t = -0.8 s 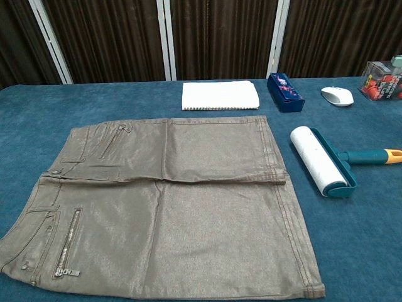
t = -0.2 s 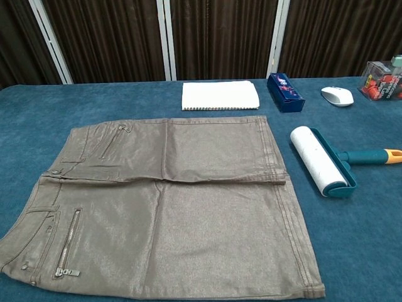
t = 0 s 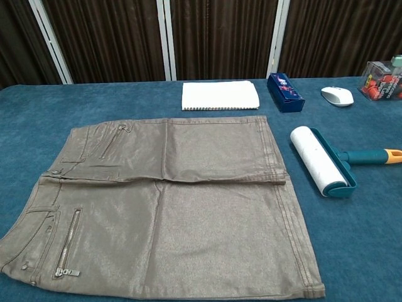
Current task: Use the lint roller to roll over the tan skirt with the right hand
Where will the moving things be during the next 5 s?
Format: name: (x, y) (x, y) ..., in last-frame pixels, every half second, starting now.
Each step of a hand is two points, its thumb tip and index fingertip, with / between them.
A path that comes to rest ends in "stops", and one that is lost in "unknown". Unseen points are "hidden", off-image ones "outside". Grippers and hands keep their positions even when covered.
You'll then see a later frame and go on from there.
teal lint roller: (333, 161) (333, 161) (333, 161) (333, 161) (333, 159) (305, 141) (263, 149) (219, 200) (230, 203) (264, 166) (268, 162)
right robot hand: outside outside (371, 155)/(337, 128) (366, 164)/(337, 144) (364, 160)/(347, 147) (339, 139)/(321, 126) (299, 136)/(280, 125) (255, 168)/(231, 161) (263, 172)/(238, 165) (296, 144)/(273, 138) (300, 140)/(276, 134)

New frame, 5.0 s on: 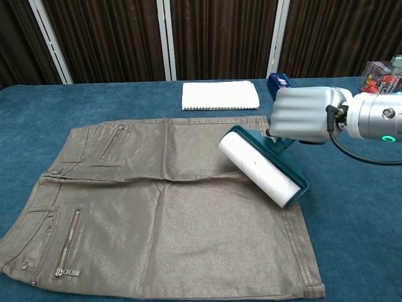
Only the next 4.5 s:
teal lint roller: (268, 162) (241, 204) (239, 215) (266, 173) (263, 184) (246, 222) (260, 200) (305, 150) (328, 139) (338, 138)
right robot hand: (300, 140)/(276, 134) (268, 174)/(244, 170) (259, 186)/(236, 182) (285, 150)/(263, 143) (280, 160)/(256, 150) (264, 196)/(239, 183) (277, 175)/(253, 163) (325, 128)/(303, 117) (352, 117)/(332, 108) (364, 117)/(344, 108)

